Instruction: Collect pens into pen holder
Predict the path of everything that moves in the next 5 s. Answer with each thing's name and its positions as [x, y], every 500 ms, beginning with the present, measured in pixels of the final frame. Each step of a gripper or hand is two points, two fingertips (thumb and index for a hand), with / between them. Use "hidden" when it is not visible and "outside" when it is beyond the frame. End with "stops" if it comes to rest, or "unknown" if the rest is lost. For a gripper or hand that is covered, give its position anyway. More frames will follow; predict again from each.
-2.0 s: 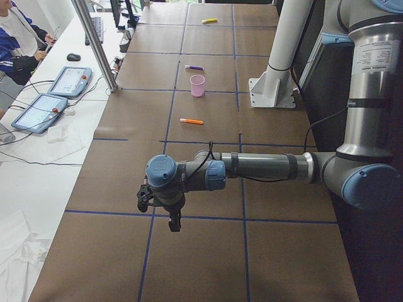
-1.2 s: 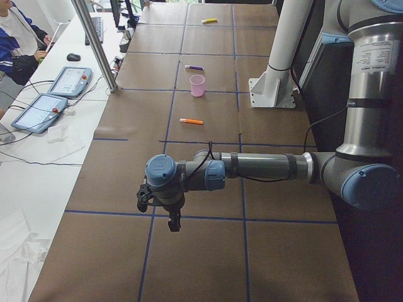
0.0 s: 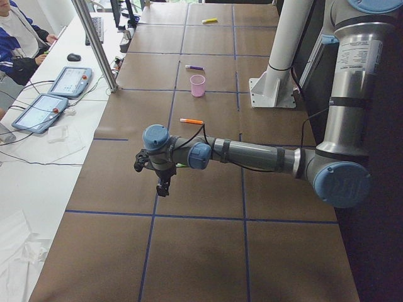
green marker pen: [187, 165] [187, 165] [187, 165] [187, 165] [187, 165] [187, 165] [185, 161] [184, 157] [178, 130] [181, 100] [189, 84]
human hand on the left: [44, 55]/[47, 56] [44, 54]/[47, 55] [44, 54]/[47, 55] [44, 53]/[47, 55] [44, 53]/[47, 54] [44, 53]/[47, 54] [44, 53]/[47, 55] [44, 54]/[47, 55] [45, 54]/[48, 54] [43, 51]/[46, 52] [40, 46]/[42, 47]
robot's left gripper: [167, 194]/[174, 175] [171, 167]/[174, 151] [182, 160]/[182, 146] [184, 164]/[183, 150] [183, 170]/[183, 156] [182, 169]/[182, 160] [181, 167]/[181, 164] [178, 162]/[178, 159] [171, 131]/[172, 129] [175, 94]/[177, 91] [187, 73]/[188, 70]

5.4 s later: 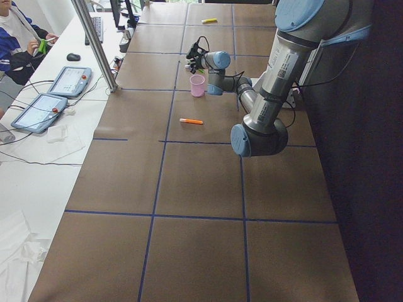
human hand on the left: [37, 41]/[39, 43] [37, 43]/[41, 47] [37, 46]/[43, 50] [37, 46]/[43, 50] [34, 37]/[40, 40] [31, 29]/[37, 30] [34, 30]/[39, 31] [41, 38]/[46, 39] [47, 44]/[51, 46] [41, 38]/[48, 41] [38, 34]/[46, 38]
human hand on the right: [54, 36]/[57, 38] [52, 35]/[55, 38] [50, 34]/[53, 37] [48, 33]/[51, 37] stops
robot's left gripper: [189, 65]/[191, 63] [182, 67]/[184, 65] [180, 71]/[182, 68] [184, 72]/[186, 68] [182, 74]/[187, 61] [175, 75]/[180, 60] [175, 85]/[178, 69] [180, 106]/[181, 90] [183, 112]/[183, 97] stops
robot's right gripper: outside outside outside outside outside outside [202, 5]/[201, 0] [207, 11]/[205, 6] [207, 18]/[205, 12] [206, 21]/[204, 15] [206, 22]/[204, 17]

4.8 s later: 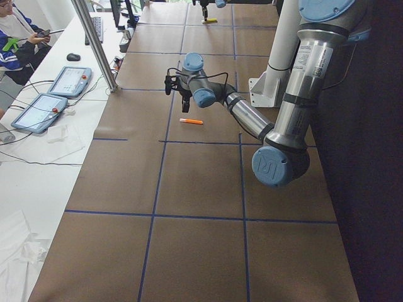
yellow marker pen: [210, 21] [209, 21] [209, 20] [206, 19] [198, 17] [191, 15] [185, 17] [189, 38] [192, 54] [193, 63] [192, 70]
human hand on the left: [38, 34]/[46, 38] [38, 34]/[45, 38] [38, 35]/[44, 38] [38, 36]/[44, 39] [39, 38]/[46, 41] [41, 39]/[47, 43] stops
robot's left gripper: [184, 112]/[184, 97] [186, 111]/[186, 96] [186, 111]/[186, 96] [186, 110]/[186, 95] [186, 111]/[186, 96] [190, 115]/[189, 100] [190, 117]/[190, 103] [190, 124]/[189, 111] stops
robot's right gripper: [206, 21]/[204, 16] [206, 22]/[205, 19] [205, 21]/[205, 20] [204, 21]/[204, 20] [201, 17]/[200, 16] [189, 8]/[189, 7] [179, 14]/[178, 14] [181, 34]/[181, 34] [187, 51]/[187, 51] [187, 59]/[186, 59] [187, 67]/[186, 66]

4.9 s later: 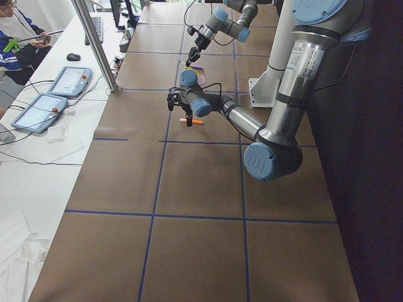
yellow marker pen: [192, 70] hidden hidden hidden hidden [198, 85] stops
human hand on the left: [42, 42]/[48, 45] [42, 41]/[48, 45] [41, 40]/[48, 45] [41, 39]/[47, 45] [41, 39]/[49, 46] [38, 36]/[45, 40] [37, 34]/[44, 37] [37, 35]/[45, 37] [37, 36]/[45, 37] [38, 35]/[46, 39] [39, 35]/[47, 42]
robot's right gripper: [186, 66]/[186, 65] [189, 72]/[189, 70] [189, 73]/[188, 70] [191, 71]/[189, 65] [191, 64]/[189, 58] [193, 54]/[193, 47] [192, 52]/[193, 45] stops

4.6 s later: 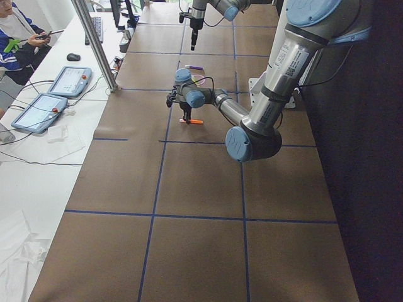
orange marker pen: [191, 121] [188, 118] [187, 94] [187, 77] [189, 77] [190, 77] hidden hidden hidden hidden hidden
robot's left gripper: [189, 124]/[190, 121] [186, 120]/[186, 118] [185, 99]/[185, 97] [183, 74]/[184, 71] [182, 71]/[183, 68] [186, 74]/[187, 71] [187, 78]/[188, 75] [187, 79]/[190, 72] [186, 82]/[190, 68] [181, 83]/[184, 68] [176, 92]/[179, 76]
robot's right gripper: [192, 50]/[193, 44] [192, 50]/[193, 44] [193, 50]/[194, 43] [193, 50]/[194, 43] [194, 50]/[194, 43] [194, 49]/[195, 42] [194, 49]/[195, 42] [194, 49]/[194, 42] [194, 51]/[194, 43] [193, 56]/[194, 48] [188, 65]/[191, 57]

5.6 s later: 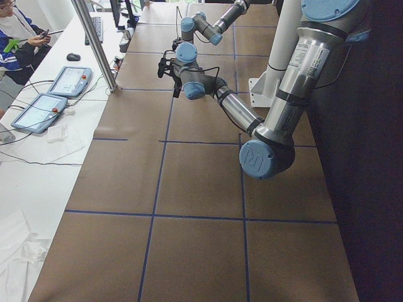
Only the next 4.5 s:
human hand on the left: [40, 36]/[48, 40] [40, 36]/[48, 41] [40, 36]/[48, 41] [42, 37]/[50, 42] [44, 39]/[51, 42] [46, 40]/[52, 43] [49, 41]/[54, 43] [55, 38]/[61, 41] [62, 34]/[69, 38] [65, 31]/[72, 35]
robot's left gripper: [176, 96]/[180, 80] [176, 96]/[180, 80] [176, 96]/[180, 81] [176, 96]/[180, 81] [176, 97]/[180, 81] [176, 97]/[180, 82] [177, 102]/[181, 86] [177, 104]/[180, 88] [177, 105]/[180, 90] [178, 107]/[181, 92]
robot's right gripper: [187, 70]/[191, 62] [187, 70]/[190, 62] [188, 70]/[191, 63] [189, 69]/[190, 66] [189, 68]/[190, 67] [188, 65]/[189, 63] [182, 55]/[182, 54] [185, 57]/[185, 56] [189, 60]/[188, 59] [191, 66]/[190, 64]

